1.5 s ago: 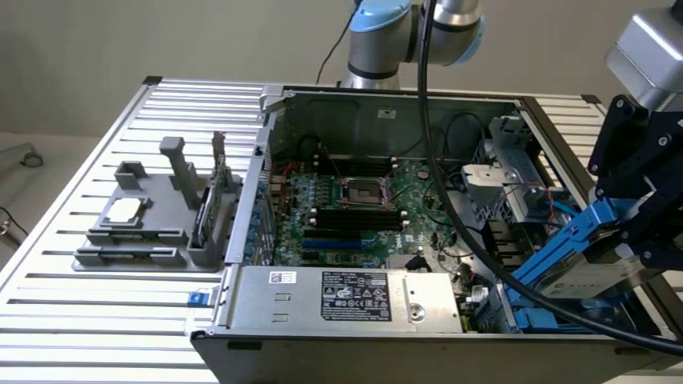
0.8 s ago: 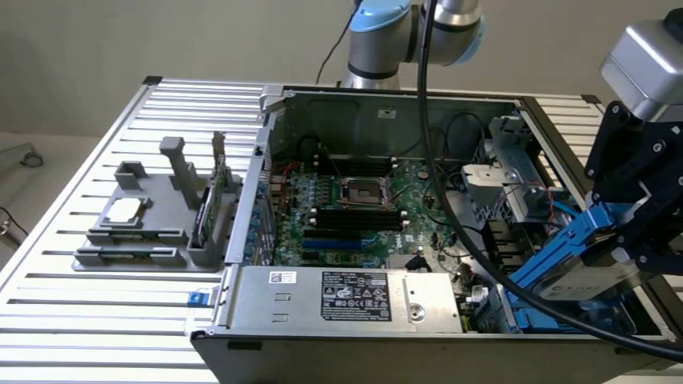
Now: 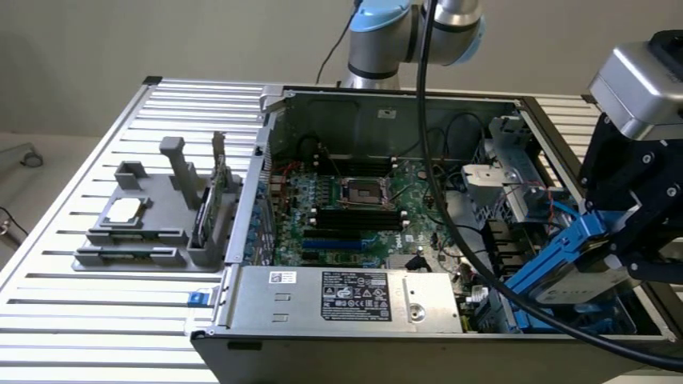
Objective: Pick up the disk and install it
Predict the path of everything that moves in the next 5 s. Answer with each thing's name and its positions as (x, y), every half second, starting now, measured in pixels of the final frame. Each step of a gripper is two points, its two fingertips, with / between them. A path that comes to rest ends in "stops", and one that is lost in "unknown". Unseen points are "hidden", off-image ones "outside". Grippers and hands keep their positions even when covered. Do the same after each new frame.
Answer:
hard disk in blue caddy: (566, 271) (563, 277) (560, 282) (558, 288) (555, 293) (552, 297) (550, 299) stops
gripper: (573, 246)/(584, 271) (570, 248)/(582, 273) (568, 248)/(579, 272) (566, 247)/(577, 271) (564, 245)/(577, 273) (560, 237)/(583, 282) (560, 237)/(583, 282) (561, 239)/(581, 279) (566, 252)/(573, 266) (569, 258)/(570, 259) (569, 258)/(570, 259)

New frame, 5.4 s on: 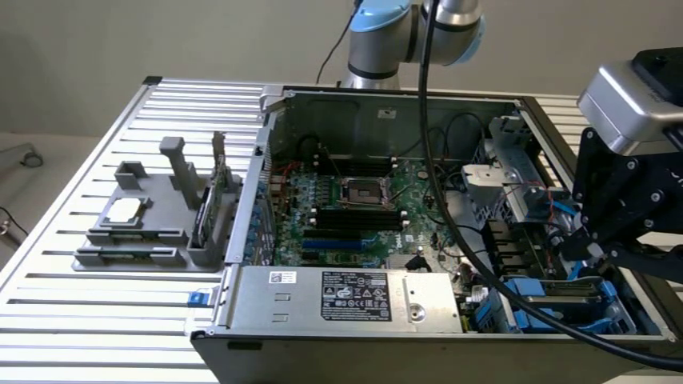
gripper: (569, 258)/(570, 259) (570, 257)/(571, 258) (572, 257)/(572, 258) (573, 258)/(574, 258) (575, 258)/(575, 259) (577, 258)/(577, 259) (579, 259)/(579, 259) (581, 260)/(581, 260) (583, 261)/(583, 261) stops

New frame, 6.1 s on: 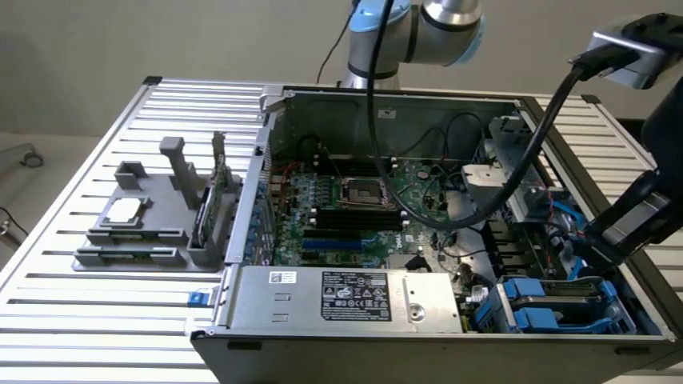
gripper: (592, 266)/(592, 266) (594, 267)/(593, 268) (595, 269)/(595, 269) (597, 270)/(596, 271) (598, 272)/(598, 272) (599, 274)/(599, 274) (600, 276)/(600, 276) (601, 278)/(600, 278) (601, 280)/(600, 280) (601, 282)/(600, 282) (605, 286)/(596, 284)

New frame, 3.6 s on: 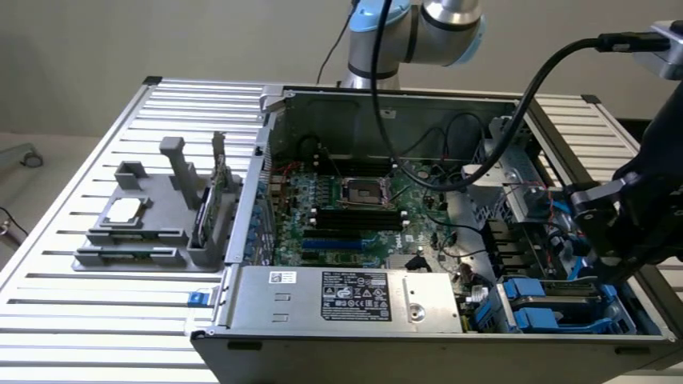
gripper: (601, 278)/(600, 278) (601, 281)/(600, 281) (601, 283)/(600, 283) (610, 288)/(591, 283) (614, 292)/(586, 283) (613, 295)/(586, 284) (611, 299)/(584, 287) (612, 299)/(586, 287) (613, 301)/(586, 288) (607, 300)/(581, 287) (602, 300)/(577, 287)

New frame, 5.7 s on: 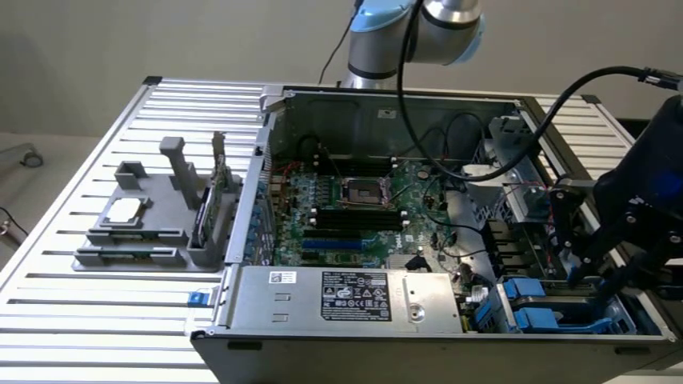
gripper: (595, 298)/(572, 285) (596, 293)/(573, 280) (598, 288)/(576, 275) (603, 286)/(581, 273) (608, 287)/(586, 274) (607, 287)/(586, 274) (605, 287)/(584, 274) (603, 286)/(582, 273) stops

